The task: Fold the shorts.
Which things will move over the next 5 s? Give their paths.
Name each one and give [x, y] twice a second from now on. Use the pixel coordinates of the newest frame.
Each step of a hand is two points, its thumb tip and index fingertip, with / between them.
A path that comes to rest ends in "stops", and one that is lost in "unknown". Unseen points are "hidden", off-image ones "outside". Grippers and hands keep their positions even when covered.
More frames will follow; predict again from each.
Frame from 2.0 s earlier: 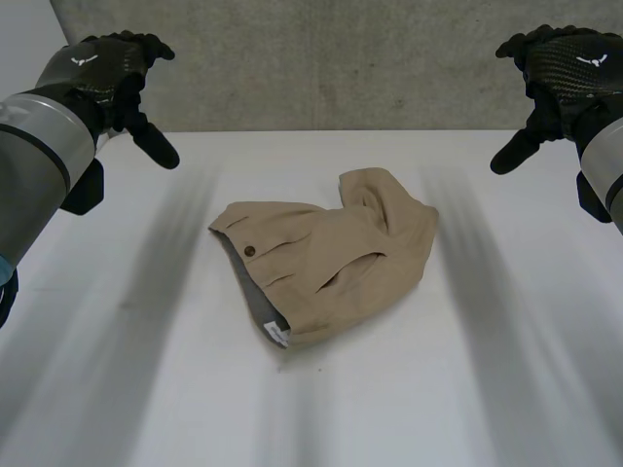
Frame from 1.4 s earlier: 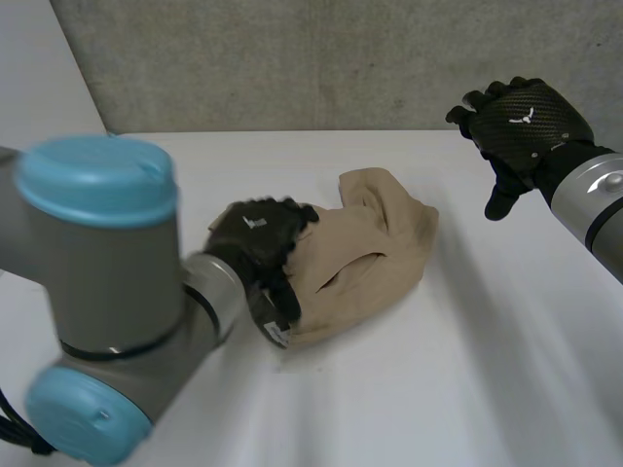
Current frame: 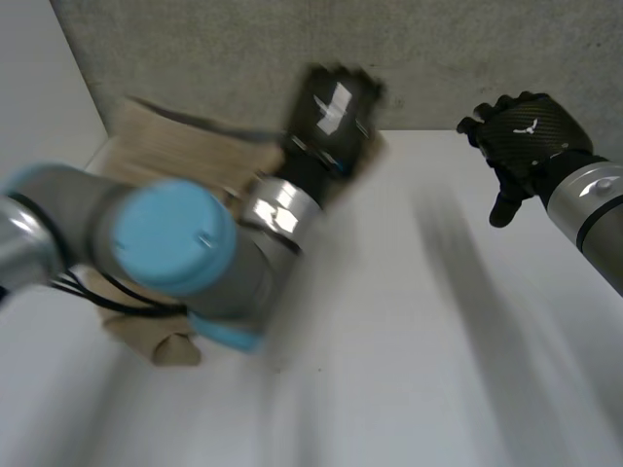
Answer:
khaki shorts: [204, 212] [316, 290] [321, 292] [315, 282] [296, 258] [291, 247] [290, 240] [289, 236] [287, 232] [297, 250] [289, 289]
left robot hand: [368, 136]/[378, 88] [431, 298]/[492, 197] [224, 328]/[244, 242] [222, 298]/[235, 256] [209, 214]/[222, 183] [241, 254]/[253, 201] [278, 310]/[289, 240] [292, 291]/[296, 242] [305, 273]/[304, 245] [250, 250]/[257, 220] [213, 297]/[229, 253]
right robot hand: [496, 223]/[460, 128] [521, 207]/[491, 113] [476, 367]/[407, 290] [467, 340]/[423, 293] [457, 276]/[435, 246] [437, 246]/[426, 220] [418, 232]/[414, 207] [415, 235]/[410, 208] [412, 238]/[407, 209] [413, 242]/[398, 210] [405, 266]/[391, 237]

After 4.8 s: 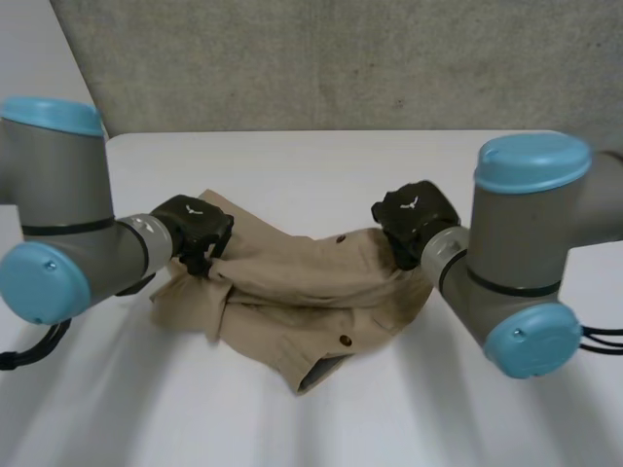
khaki shorts: [290, 289] [287, 289] [287, 291] [287, 293] [286, 295] [283, 290] [284, 278] [293, 268] [301, 261] stops
left robot hand: [202, 270]/[218, 251] [229, 337]/[244, 257] [212, 330]/[222, 270] [195, 324]/[200, 282] [184, 310]/[187, 282] [183, 267]/[188, 240] [190, 252]/[201, 213] [207, 316]/[227, 259] [210, 367]/[236, 294] [203, 362]/[218, 293] [214, 362]/[221, 299]
right robot hand: [404, 265]/[388, 235] [407, 269]/[396, 238] [405, 277]/[390, 228] [402, 286]/[383, 217] [414, 311]/[385, 228] [420, 310]/[389, 243] [407, 269]/[390, 236] [423, 283]/[409, 253] [434, 307]/[424, 273] [445, 320]/[429, 269] [448, 309]/[433, 264]

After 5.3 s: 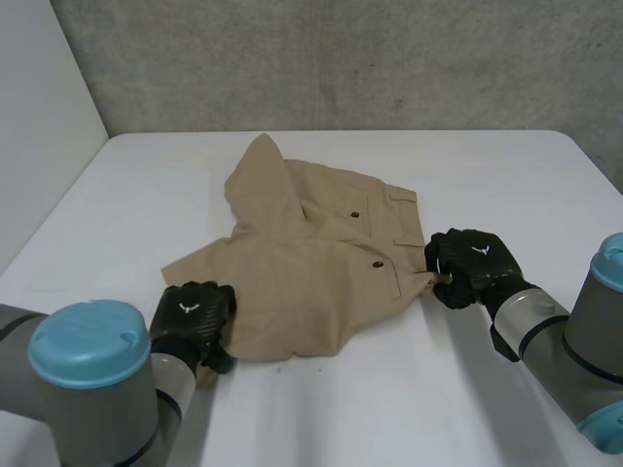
khaki shorts: [301, 261] [307, 251] [308, 270] [309, 290] [302, 270] [284, 193] [266, 115] [302, 236] [302, 261] [304, 262] [311, 260]
left robot hand: [225, 367]/[232, 307] [198, 317]/[205, 277] [200, 313]/[211, 272] [202, 308]/[217, 266] [198, 279]/[213, 236] [184, 213]/[195, 168] [170, 147]/[176, 101] [209, 312]/[224, 272] [188, 353]/[206, 301] [179, 351]/[197, 302] [174, 318]/[187, 277]
right robot hand: [439, 292]/[432, 269] [437, 291]/[423, 265] [443, 320]/[416, 271] [450, 350]/[408, 278] [450, 332]/[406, 254] [442, 244]/[410, 185] [433, 156]/[415, 116] [418, 286]/[402, 252] [423, 320]/[406, 288] [429, 320]/[415, 285] [442, 326]/[429, 272]

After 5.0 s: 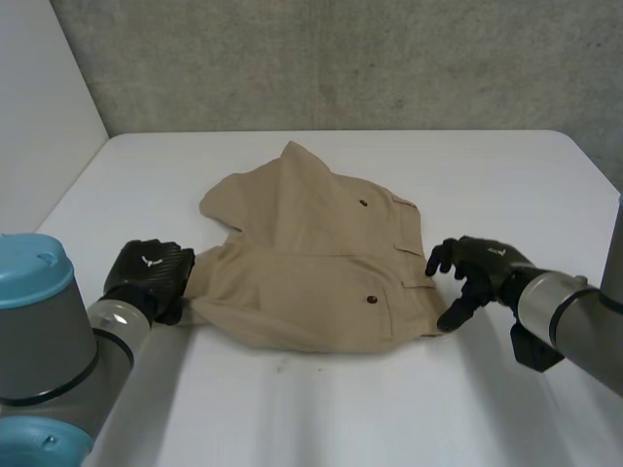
khaki shorts: [311, 260] [307, 255] [302, 241] [329, 134] [327, 44] [281, 148] [313, 294] [309, 250] [311, 256] [313, 251] [316, 240]
left robot hand: [174, 318]/[187, 277] [164, 307]/[176, 269] [152, 313]/[169, 274] outside outside outside [216, 142]/[220, 83] [220, 147]/[225, 54] [220, 241]/[233, 162] [237, 300]/[257, 236] [236, 337]/[256, 271]
right robot hand: [442, 326]/[429, 272] [429, 336]/[415, 283] [455, 274]/[439, 238] outside outside outside [425, 180]/[411, 130] [430, 184]/[413, 108] [432, 241]/[414, 190] [410, 235]/[400, 201] [429, 241]/[407, 173]

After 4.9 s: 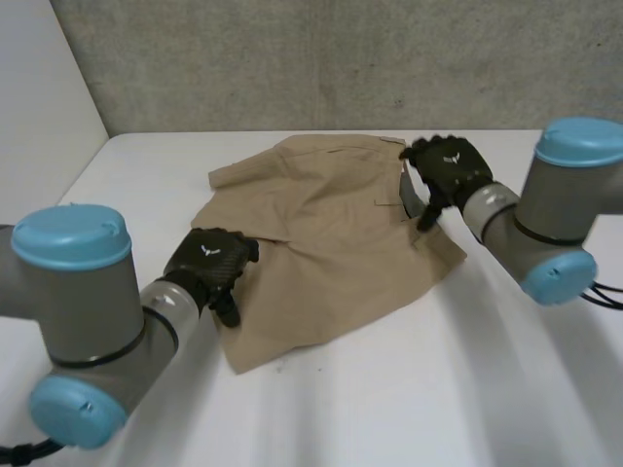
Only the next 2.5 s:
khaki shorts: [316, 240] [316, 240] [313, 238] [312, 230] [310, 221] [310, 216]
left robot hand: [233, 322]/[254, 256] [248, 395]/[263, 330] [252, 358]/[263, 321] [228, 325]/[236, 292] [203, 293]/[209, 263] [189, 273]/[193, 245]
right robot hand: [422, 228]/[403, 156] [460, 293]/[424, 244] [452, 270]/[422, 234] [452, 276]/[426, 237] [453, 282]/[430, 240] [454, 286]/[433, 242]

